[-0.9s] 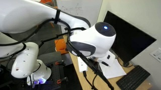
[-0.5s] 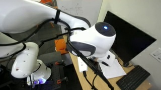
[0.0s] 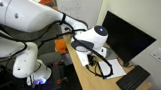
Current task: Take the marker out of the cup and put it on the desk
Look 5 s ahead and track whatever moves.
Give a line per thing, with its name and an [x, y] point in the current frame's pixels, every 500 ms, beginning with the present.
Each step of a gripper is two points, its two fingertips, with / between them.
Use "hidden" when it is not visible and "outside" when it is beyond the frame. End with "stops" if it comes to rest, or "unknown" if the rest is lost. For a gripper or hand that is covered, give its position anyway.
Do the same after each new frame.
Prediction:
red and white marker: hidden hidden hidden hidden hidden hidden hidden hidden [86, 47] [81, 46] [77, 45]
gripper: [90, 64]/[86, 56] [86, 57]/[81, 52] [85, 55]/[80, 51] [85, 53]/[82, 51] [87, 54]/[84, 52] [86, 53]/[85, 53] [87, 53]/[86, 53] [87, 51]/[87, 50] [87, 46]/[86, 45] [82, 45]/[81, 44] [79, 45]/[78, 44]

